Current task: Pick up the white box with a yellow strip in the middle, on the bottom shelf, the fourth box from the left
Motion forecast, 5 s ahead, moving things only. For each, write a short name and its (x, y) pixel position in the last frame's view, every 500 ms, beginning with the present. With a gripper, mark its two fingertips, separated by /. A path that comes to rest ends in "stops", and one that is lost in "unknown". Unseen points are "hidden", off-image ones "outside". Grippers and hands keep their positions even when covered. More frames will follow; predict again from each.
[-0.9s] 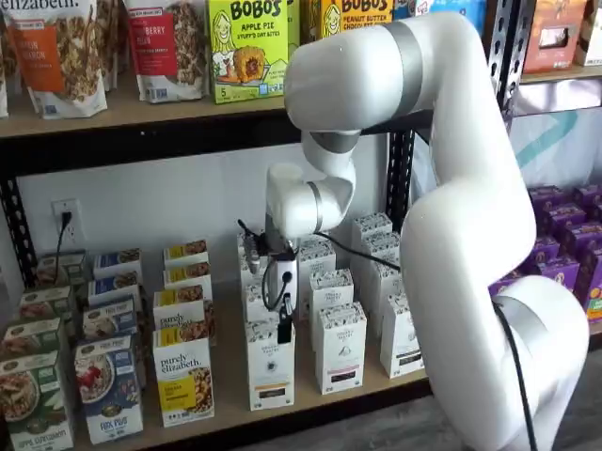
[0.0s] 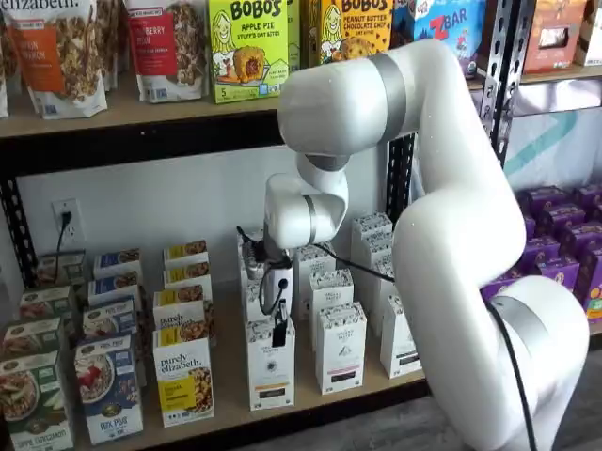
gripper: (278, 341)/(270, 313) (278, 339)/(270, 311) (282, 341)/(274, 314) (284, 346)/(276, 320) (284, 350)/(276, 324) (282, 352)/(275, 327) (280, 352)/(274, 330) (279, 350)/(274, 333) (279, 351)/(274, 333) (278, 352)/(274, 336) (278, 354)/(274, 338)

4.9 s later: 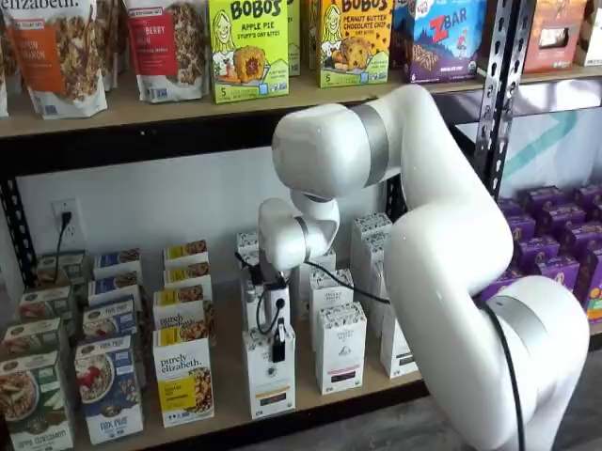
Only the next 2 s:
gripper: (278, 353)/(273, 338) (280, 355)/(275, 338) (284, 356)/(278, 340) (287, 355)/(282, 339) (291, 352)/(285, 336)

